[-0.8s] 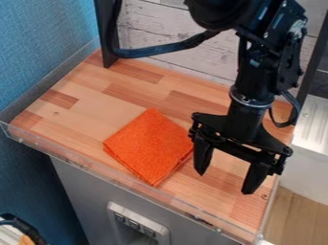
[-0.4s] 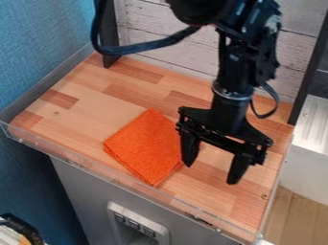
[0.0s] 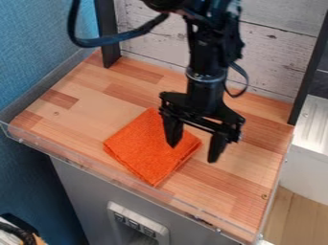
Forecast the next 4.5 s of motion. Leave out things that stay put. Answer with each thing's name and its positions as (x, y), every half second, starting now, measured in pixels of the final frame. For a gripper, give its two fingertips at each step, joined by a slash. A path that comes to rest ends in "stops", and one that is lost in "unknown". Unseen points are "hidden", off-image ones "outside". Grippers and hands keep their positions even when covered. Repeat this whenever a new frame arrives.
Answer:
orange folded cloth: (152, 146) (152, 146) (152, 146) (152, 146) (152, 146) (152, 146) (152, 146) (161, 152) (169, 159) (169, 159)
black robot gripper: (173, 147)/(212, 162) (155, 125)/(191, 138) (148, 120)/(182, 132) (147, 124)/(171, 132) (150, 132)/(161, 136) (152, 141)/(158, 143) (152, 146)/(157, 148) (162, 153)/(168, 155) (170, 161)/(176, 163) (139, 137)/(165, 146)

